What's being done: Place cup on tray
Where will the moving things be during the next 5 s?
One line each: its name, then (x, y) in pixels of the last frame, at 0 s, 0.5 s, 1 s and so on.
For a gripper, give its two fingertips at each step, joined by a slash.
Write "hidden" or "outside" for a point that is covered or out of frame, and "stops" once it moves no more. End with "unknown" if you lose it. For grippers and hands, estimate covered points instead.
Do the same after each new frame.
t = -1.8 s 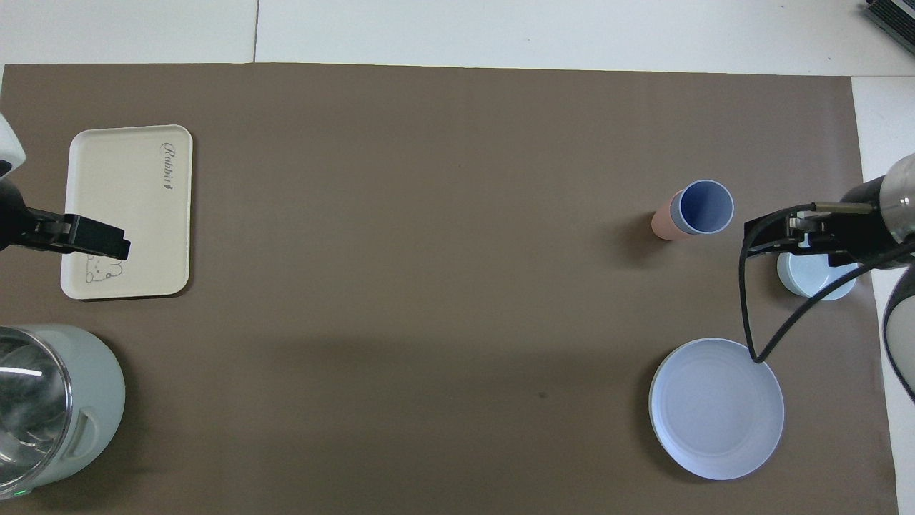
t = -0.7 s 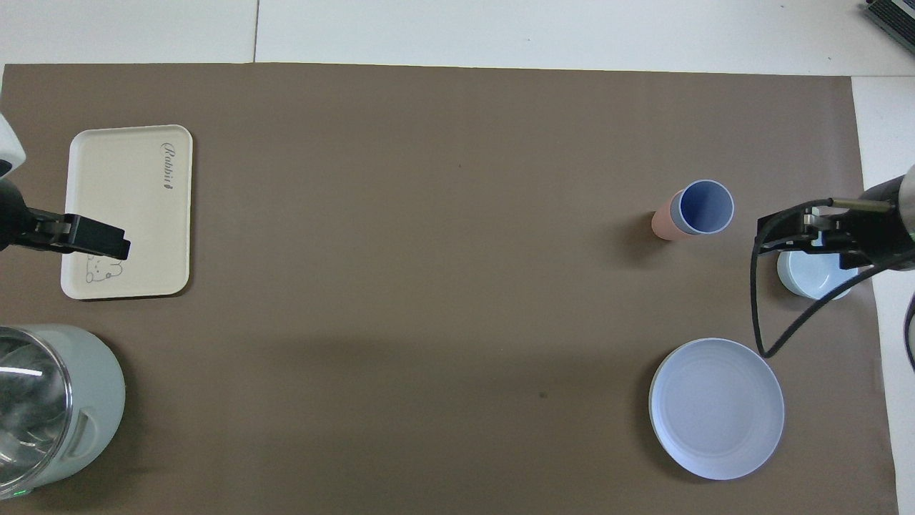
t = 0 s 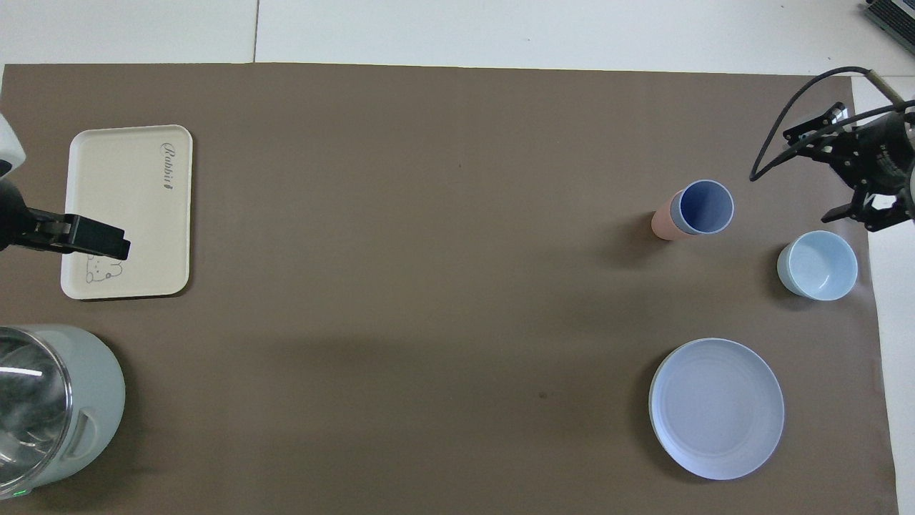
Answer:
blue cup: (698, 209) (698, 209) (698, 209) (698, 209) (698, 209) (695, 210) (668, 211) (613, 209) (557, 210) (507, 214) (488, 209)
pink cup: (683, 216) (683, 216) (683, 216) (683, 216) (683, 216) (682, 216) (659, 216) (610, 213) (559, 214) (513, 217) (495, 212)
robot's left gripper: (122, 249)/(44, 241) (122, 249)/(44, 241) (122, 249)/(44, 241) (122, 249)/(44, 241) (122, 249)/(44, 241) (122, 249)/(44, 241) (122, 249)/(44, 241) (122, 249)/(44, 241) (122, 249)/(44, 241) (128, 266)/(51, 259) (296, 208)/(225, 238)
robot's right gripper: (825, 212)/(778, 160) (787, 191)/(756, 142) (746, 203)/(724, 157) (715, 227)/(694, 182) (701, 240)/(683, 194) (689, 242)/(672, 196) (656, 240)/(645, 200) (604, 240)/(590, 198) (546, 240)/(534, 194) (515, 250)/(502, 203) (496, 244)/(486, 196)

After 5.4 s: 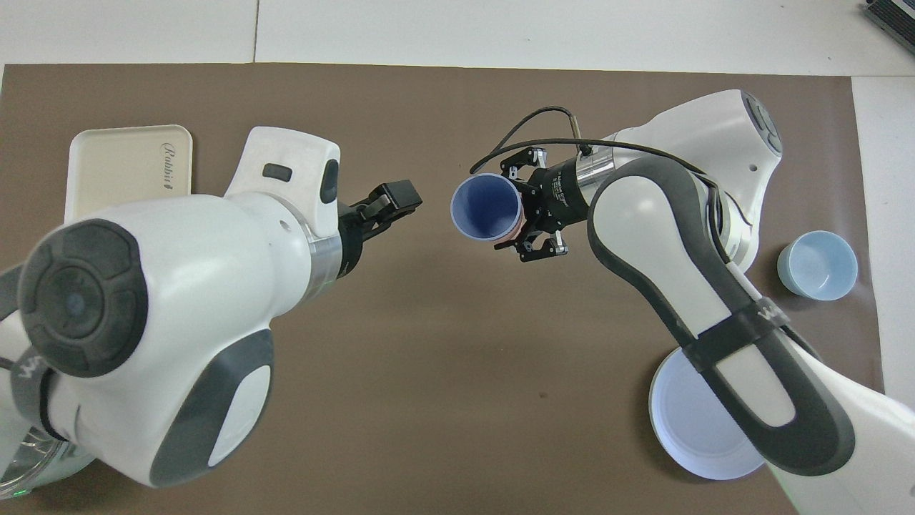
blue cup: (486, 207) (488, 207) (488, 207) (486, 206) (391, 194) (175, 192) (92, 203) (103, 207) stops
pink cup: (493, 210) (493, 210) (493, 210) (498, 209) (519, 199) (591, 177) (649, 196) (671, 202) (679, 203) (684, 203) (688, 203)
robot's left gripper: (408, 202)/(350, 243) (471, 210)/(422, 240) (487, 219)/(452, 238) (467, 216)/(463, 218) (362, 209)/(358, 212) (134, 201)/(131, 203) (60, 210)/(58, 212) (72, 212)/(68, 214) (59, 201)/(14, 213) (55, 235)/outside (169, 273)/(98, 265)
robot's right gripper: (497, 243)/(487, 195) (497, 243)/(487, 195) (497, 243)/(487, 195) (500, 242)/(490, 194) (512, 229)/(505, 181) (581, 211)/(583, 165) (634, 223)/(637, 184) (657, 228)/(659, 189) (668, 227)/(670, 186) (721, 230)/(705, 183) (775, 217)/(733, 189)

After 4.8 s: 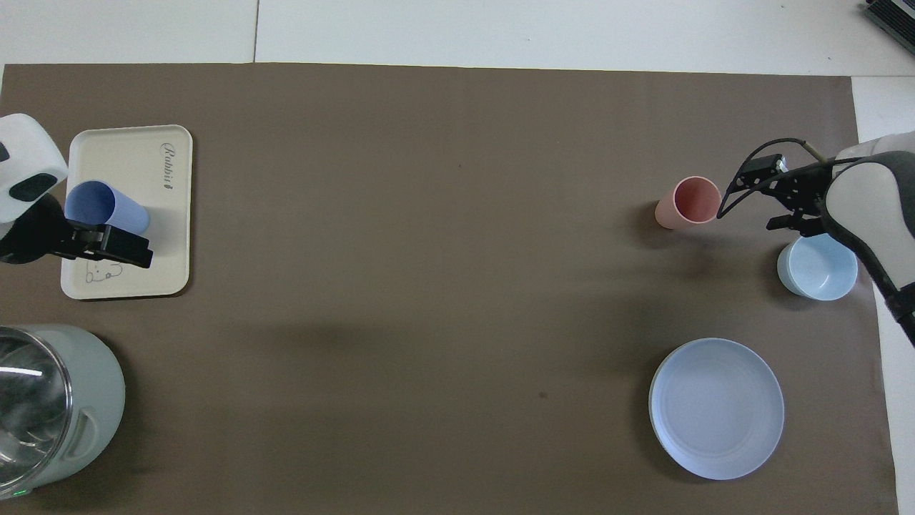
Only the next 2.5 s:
robot's left gripper: (144, 257)/(74, 250) (178, 274)/(105, 266) (117, 243)/(36, 240) stops
robot's right gripper: (767, 222)/(730, 189) (775, 204)/(724, 191) (774, 214)/(712, 211) (796, 224)/(727, 223) (818, 226)/(740, 227) (817, 231)/(738, 232)

